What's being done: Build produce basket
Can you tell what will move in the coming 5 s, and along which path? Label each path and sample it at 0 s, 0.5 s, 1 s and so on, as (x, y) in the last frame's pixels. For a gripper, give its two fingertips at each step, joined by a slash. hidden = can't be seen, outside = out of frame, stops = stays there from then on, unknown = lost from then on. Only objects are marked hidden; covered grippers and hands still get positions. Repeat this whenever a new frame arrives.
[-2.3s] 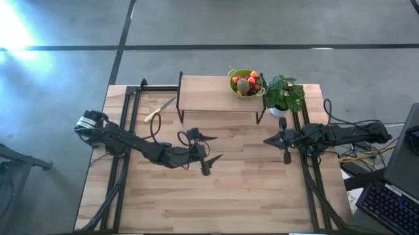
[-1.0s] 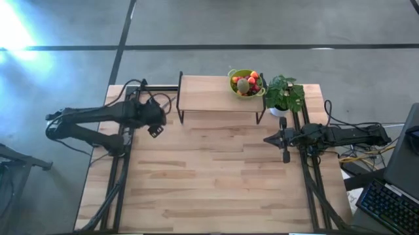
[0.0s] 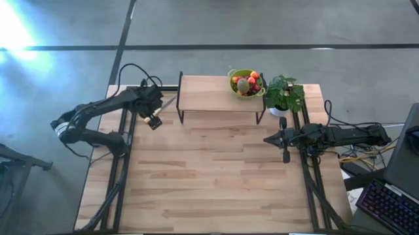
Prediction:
knife with cream handle: (160, 110) (160, 110) (160, 110) (160, 110) (159, 109) (155, 106) (154, 99) (167, 86) (192, 84) (197, 87) (203, 89)
robot's left gripper: (148, 112)/(155, 122) (148, 111)/(155, 119) (149, 115)/(155, 122) (150, 115)/(153, 118) (149, 117)/(151, 119) (147, 116)/(149, 118) (147, 112)/(149, 113) (160, 101)/(162, 102) (183, 98)/(185, 99) (192, 93)/(194, 94) (195, 96)/(198, 98)

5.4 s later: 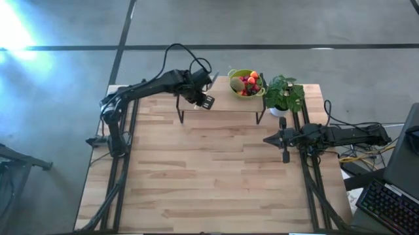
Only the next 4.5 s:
robot's left gripper: (197, 100)/(200, 102) (197, 100)/(200, 102) (198, 99)/(201, 101) (193, 91)/(198, 95) (215, 121)/(216, 125) (199, 145)/(199, 147) (173, 141)/(173, 142) (168, 137)/(168, 139) stops

